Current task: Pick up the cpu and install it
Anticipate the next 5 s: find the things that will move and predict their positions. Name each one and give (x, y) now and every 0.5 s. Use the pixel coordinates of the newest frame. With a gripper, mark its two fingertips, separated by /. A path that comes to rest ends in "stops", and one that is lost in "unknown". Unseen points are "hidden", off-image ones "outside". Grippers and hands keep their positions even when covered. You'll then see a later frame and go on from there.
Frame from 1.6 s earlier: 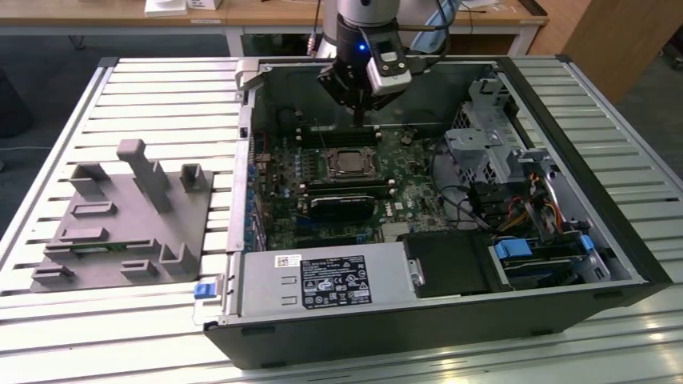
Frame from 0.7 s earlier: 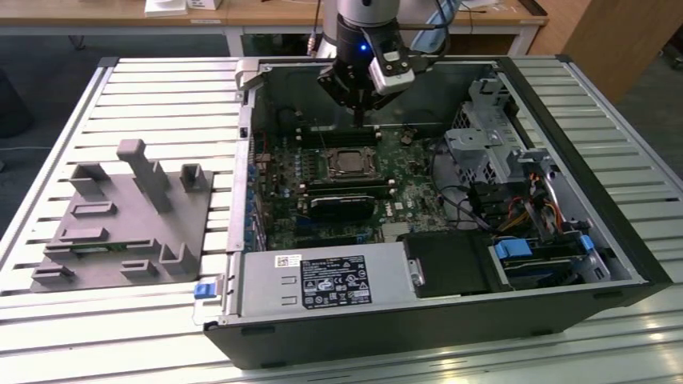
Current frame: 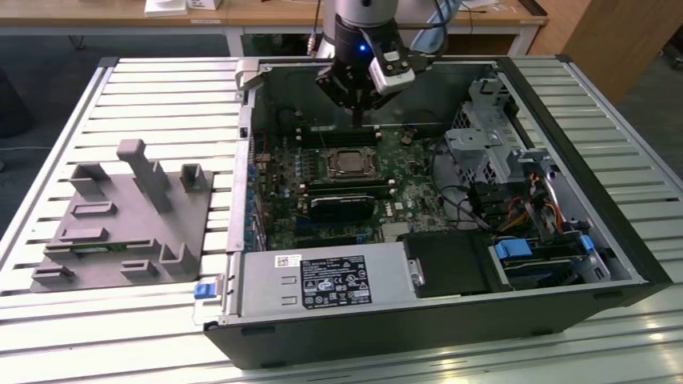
gripper: (356, 132)/(355, 132) (354, 132)/(354, 132) (354, 132)/(354, 132) (354, 132)/(354, 132) (354, 132)/(354, 132) (354, 132)/(354, 132) (354, 132)/(354, 132) (354, 132)/(354, 132) (352, 132)/(352, 132) (347, 133)/(346, 133) (339, 133)/(339, 133)

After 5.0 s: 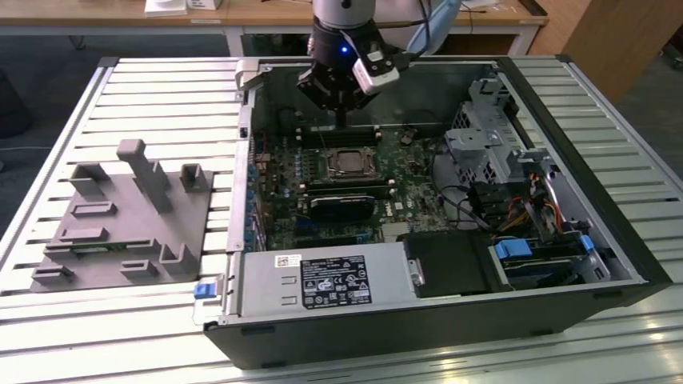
gripper: (339, 133)/(339, 133) (335, 134)/(335, 134) (331, 135)/(331, 135) (325, 136)/(324, 136) (320, 137)/(320, 137) (317, 138)/(316, 138) (314, 138)/(313, 138) (312, 137)/(311, 137) (311, 134)/(311, 134) (311, 133)/(311, 133) (318, 133)/(318, 133)

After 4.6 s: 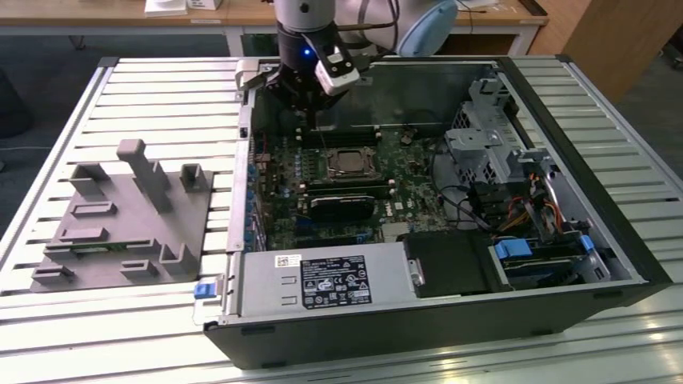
metal CPU socket lever: (322, 139) (326, 137) (334, 138) (344, 141) stops
gripper: (312, 133)/(312, 133) (320, 133)/(320, 133) (332, 133)/(332, 133) (338, 132)/(338, 132) (338, 131)/(338, 131) (340, 133)/(340, 133) (343, 137)/(342, 137) (344, 139)/(343, 139) (346, 139)/(345, 139) stops

